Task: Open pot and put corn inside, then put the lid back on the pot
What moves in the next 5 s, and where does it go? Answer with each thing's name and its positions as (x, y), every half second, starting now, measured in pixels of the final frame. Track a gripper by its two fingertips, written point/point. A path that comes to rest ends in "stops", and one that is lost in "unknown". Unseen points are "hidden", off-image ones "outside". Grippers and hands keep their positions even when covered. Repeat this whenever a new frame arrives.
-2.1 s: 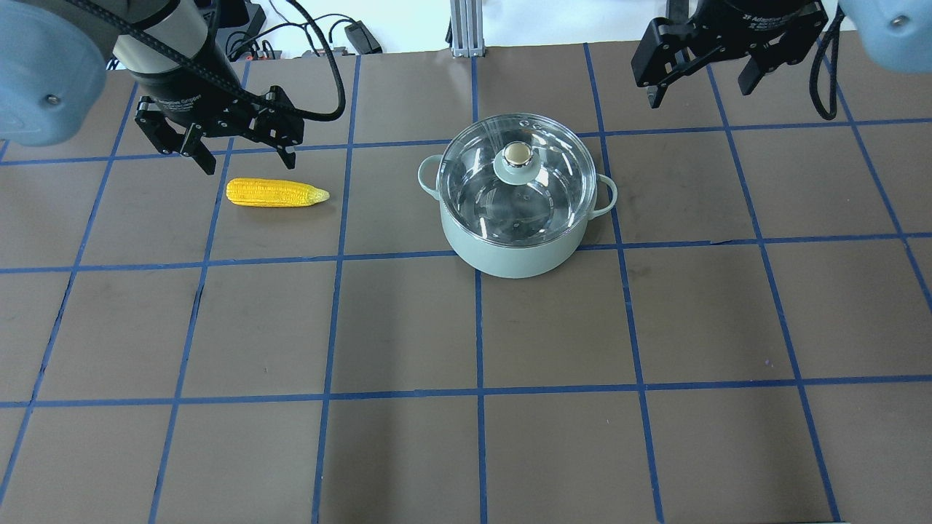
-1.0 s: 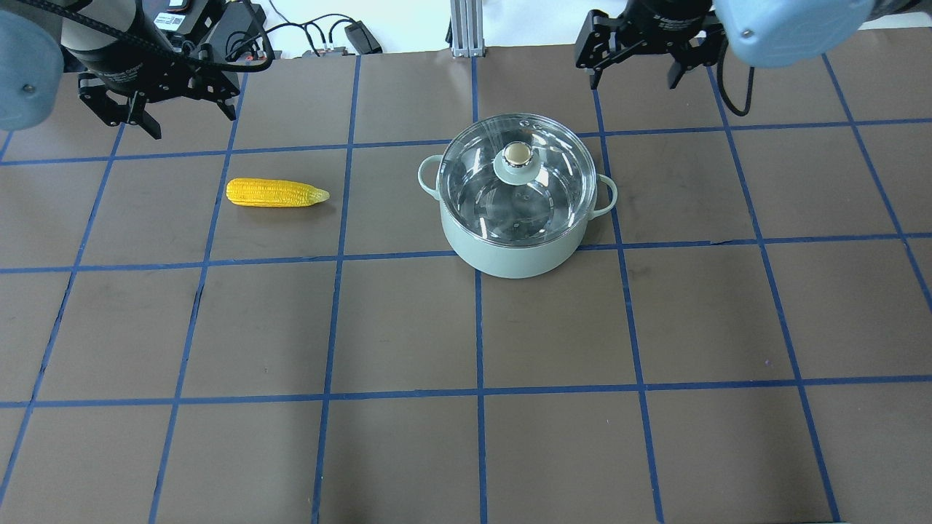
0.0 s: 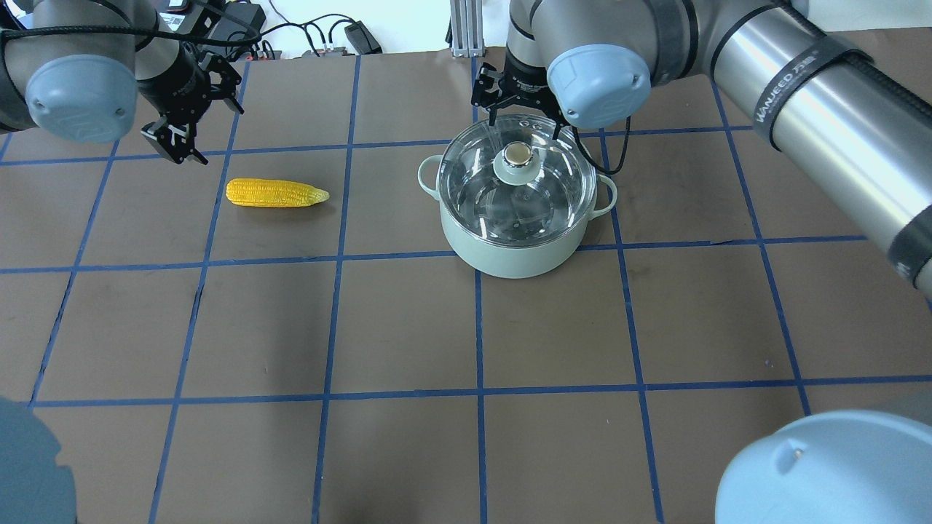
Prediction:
yellow corn cob: (275, 192) (275, 192) (275, 192) (275, 192) (276, 192) (282, 190) (305, 164) (328, 139) (393, 136) (468, 157) (499, 174)
glass pot lid: (517, 179) (517, 179) (515, 180) (511, 182) (521, 173) (629, 140) (717, 135) (806, 129) (853, 128) stops
robot's left gripper: (209, 162)/(239, 117) (242, 181)/(263, 137) (254, 197)/(275, 157) (256, 210)/(272, 172) (258, 210)/(273, 171) (267, 209)/(276, 184) (260, 190)/(266, 171) (281, 142)/(284, 120) (384, 146)/(386, 126) (461, 169)/(463, 148) (490, 180)/(493, 161)
robot's right gripper: (489, 125)/(546, 139) (481, 138)/(537, 151) (488, 146)/(533, 155) (494, 152)/(523, 158) (494, 141)/(525, 147) (612, 106)/(649, 106) (783, 91)/(822, 84) (837, 101)/(874, 92) stops

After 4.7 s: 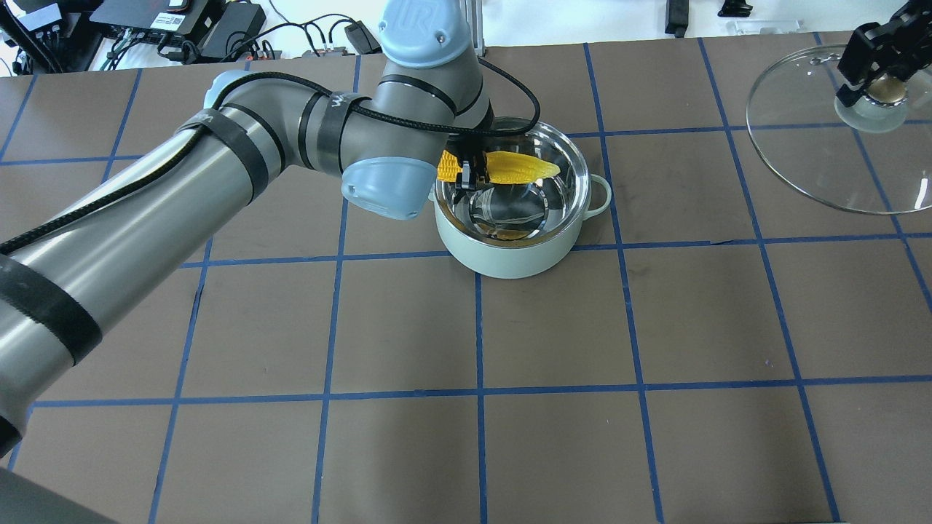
yellow corn cob: (497, 167) (500, 179) (504, 191) (507, 197) stops
glass pot lid: (853, 128) (853, 128) (853, 128) (837, 126) (771, 123) (643, 125) (556, 141) (515, 160) (508, 169) (509, 174) (511, 177)
robot's left gripper: (480, 177)/(483, 157) (493, 180)/(495, 161) (492, 189)/(498, 146) (480, 175)/(501, 127) (406, 138)/(451, 100) (260, 94)/(316, 73) (171, 113)/(243, 106) (153, 119)/(230, 113) (176, 145)/(252, 142) (216, 166)/(287, 160) (243, 166)/(310, 161)
robot's right gripper: (842, 104)/(877, 95) (841, 104)/(877, 95) (841, 104)/(877, 95) (839, 103)/(876, 95) (758, 91)/(797, 89) (633, 93)/(669, 96) (540, 107)/(572, 112) (498, 129)/(528, 136) (493, 140)/(523, 147) stops

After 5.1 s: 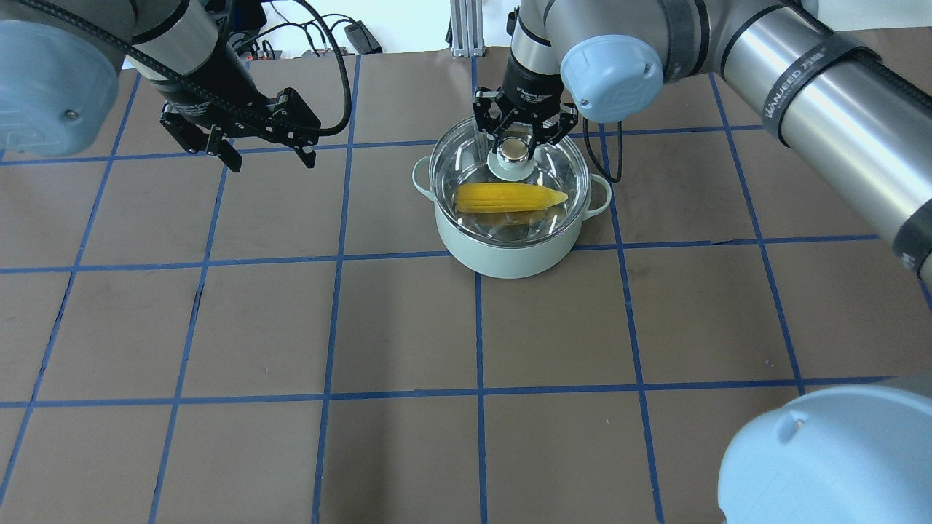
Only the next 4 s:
robot's left gripper: (243, 166)/(310, 162) (233, 176)/(301, 174) (223, 178)/(292, 177) stops
robot's right gripper: (495, 149)/(525, 155) (496, 151)/(526, 157) (491, 148)/(531, 156) (504, 125)/(566, 133) (614, 100)/(690, 99) (651, 106)/(731, 99) (650, 102)/(729, 94) stops

